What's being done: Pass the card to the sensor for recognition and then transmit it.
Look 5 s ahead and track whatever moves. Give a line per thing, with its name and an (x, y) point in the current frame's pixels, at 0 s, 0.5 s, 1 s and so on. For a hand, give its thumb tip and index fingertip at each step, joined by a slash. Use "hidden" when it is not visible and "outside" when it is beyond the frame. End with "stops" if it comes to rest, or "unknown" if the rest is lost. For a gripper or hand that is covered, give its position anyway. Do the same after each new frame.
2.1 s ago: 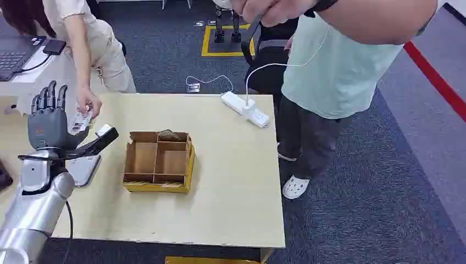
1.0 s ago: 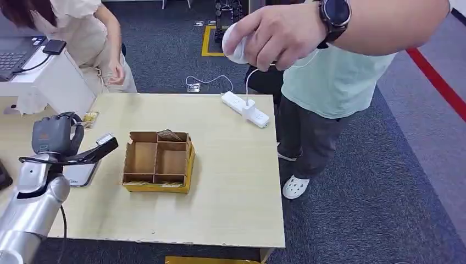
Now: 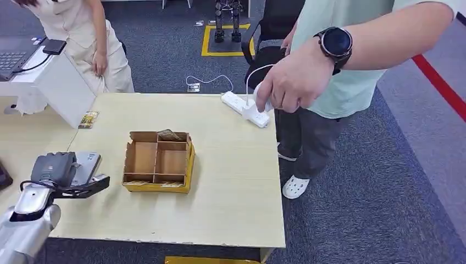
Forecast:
white printed card: (70, 166) (58, 183) (60, 179) (69, 133) (71, 107) (73, 81) (88, 70) (105, 71) (100, 106) hidden hidden
grey card sensor: (84, 168) (92, 165) (95, 163) (95, 163) (95, 163) (95, 163) (95, 164) (92, 164) stops
left robot hand: (74, 169)/(73, 160) (63, 187)/(64, 179) (64, 182)/(65, 173) (74, 132)/(70, 126) (75, 107)/(71, 101) (76, 83)/(71, 76) (86, 83)/(82, 68) (69, 88)/(90, 73) (50, 117)/(82, 93) (80, 191)/(111, 154) (99, 206)/(125, 166)
seated person's hand: (95, 69)/(98, 76) (99, 68)/(103, 75) (103, 68)/(106, 75) (103, 66)/(106, 74) (86, 70)/(92, 76) (70, 73)/(78, 79) (86, 64)/(89, 70) (105, 65)/(111, 68) (95, 110)/(103, 115) (79, 146)/(95, 146) (71, 126)/(84, 128)
standing person's right-side hand with watch: (266, 96)/(260, 111) (270, 90)/(265, 104) (242, 10)/(228, 20) (232, 0)/(218, 7) outside outside outside outside outside outside outside

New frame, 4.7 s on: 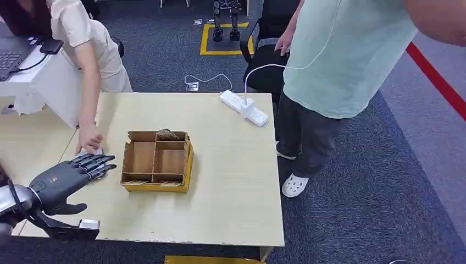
gold-brown printed card: (137, 184) (137, 184) (137, 184) (137, 184) (137, 184) (137, 184) (137, 184) (136, 182) (135, 181) (102, 151) hidden
yellow divided cardboard box: (158, 162) (158, 162) (158, 162) (158, 162) (158, 162) (158, 162) (158, 162) (158, 162) (158, 162) (155, 154) (154, 152)
left robot hand: (86, 206)/(116, 166) (107, 206)/(131, 166) (127, 205)/(144, 166) (141, 206)/(152, 167) (142, 203)/(151, 163) (136, 193)/(142, 152) (137, 188)/(141, 161) (136, 183)/(138, 170) (135, 181)/(136, 173) (101, 151)/(101, 143) (65, 112)/(65, 105)
seated person's hand: (77, 153)/(94, 152) (68, 107)/(77, 111) (41, 67)/(40, 72) (18, 39)/(10, 40) (51, 36)/(49, 38) (105, 64)/(114, 70) (110, 60)/(117, 66) (112, 60)/(118, 67) (117, 63)/(122, 70) (122, 65)/(125, 71) (73, 75)/(91, 90)
standing person's right-side hand with watch: outside outside (293, 2)/(283, 9) (289, 4)/(278, 12) (288, 5)/(277, 13) (288, 7)/(277, 16) (291, 12)/(283, 20) (294, 15)/(285, 25) outside outside outside

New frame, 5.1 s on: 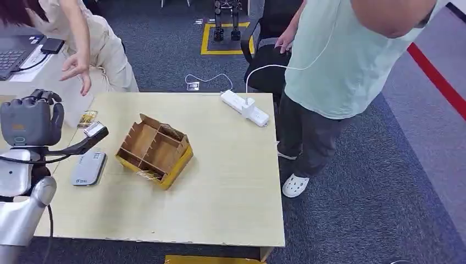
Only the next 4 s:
gold-brown printed card: hidden hidden hidden (126, 83) (119, 143) (125, 159) (130, 165) (133, 170) (135, 174)
left robot hand: (59, 105)/(59, 98) (64, 104)/(59, 88) (66, 114)/(51, 81) outside outside outside outside outside outside
seated person's hand: (61, 78)/(82, 95) (74, 71)/(85, 89) (112, 62)/(118, 72) (126, 76)/(129, 83) (118, 135)/(117, 142) (130, 148)/(129, 154) (138, 148)/(137, 157) (140, 150)/(138, 163) (142, 151)/(138, 167)
standing person's right-side hand with watch: outside outside outside outside outside (439, 179)/(462, 191) (416, 171)/(436, 182) (378, 158)/(391, 168) (355, 150)/(364, 159)
standing person's left-side hand: (275, 46)/(281, 53) (277, 46)/(283, 53) (276, 46)/(282, 52) (276, 44)/(282, 51) (280, 41)/(285, 48) (286, 41)/(291, 47) (288, 43)/(293, 49) (285, 46)/(293, 52) (284, 48)/(293, 54)

